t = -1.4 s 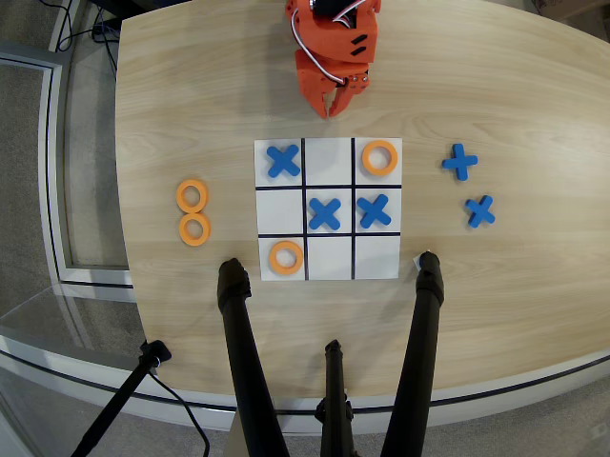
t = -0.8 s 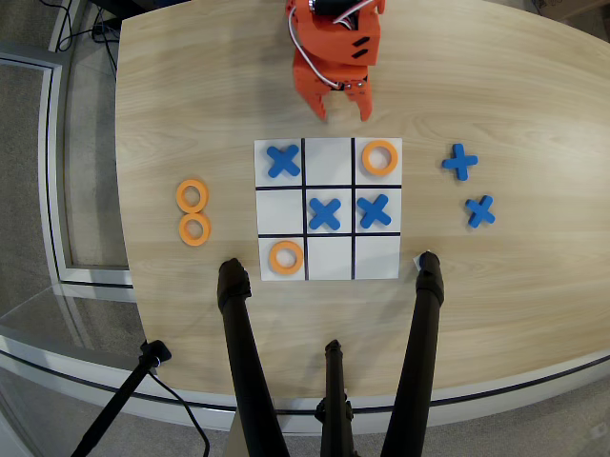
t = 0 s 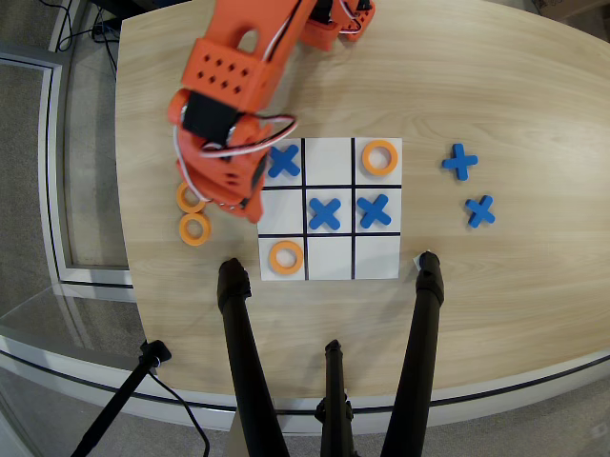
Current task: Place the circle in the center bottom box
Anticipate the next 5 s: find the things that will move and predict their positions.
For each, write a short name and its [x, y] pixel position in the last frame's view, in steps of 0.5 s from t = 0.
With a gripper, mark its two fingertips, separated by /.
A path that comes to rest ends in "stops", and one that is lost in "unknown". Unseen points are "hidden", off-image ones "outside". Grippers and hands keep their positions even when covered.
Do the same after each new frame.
orange ring: [192, 195] [192, 195] hidden hidden hidden hidden hidden [337, 152] [332, 157] [327, 159] [327, 160]
gripper: [226, 202]/[257, 219] [202, 195]/[229, 211] [196, 203]/[223, 219] [194, 196]/[220, 211] [199, 164]/[226, 178] [203, 155]/[208, 158] [211, 154]/[215, 156] [340, 156]/[344, 156] [345, 162]/[349, 163] [340, 159]/[344, 160] [339, 162]/[343, 163]

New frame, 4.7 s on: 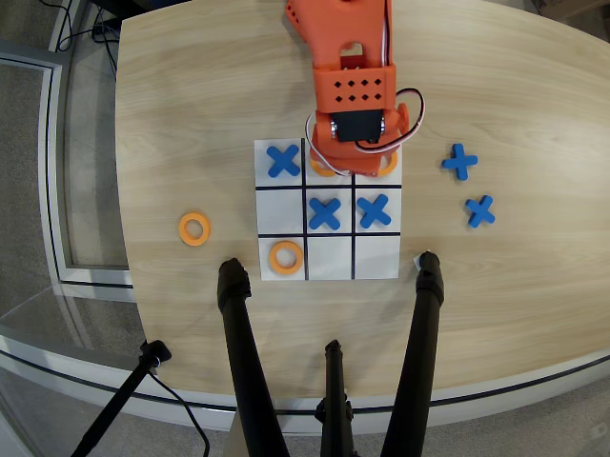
gripper: [340, 160]/[344, 161] [338, 162]/[347, 164] [338, 187]/[363, 192] [342, 122]/[368, 122] [335, 115]/[343, 114] [288, 103]/[288, 103] [236, 33]/[236, 33] [236, 21]/[236, 21] stops

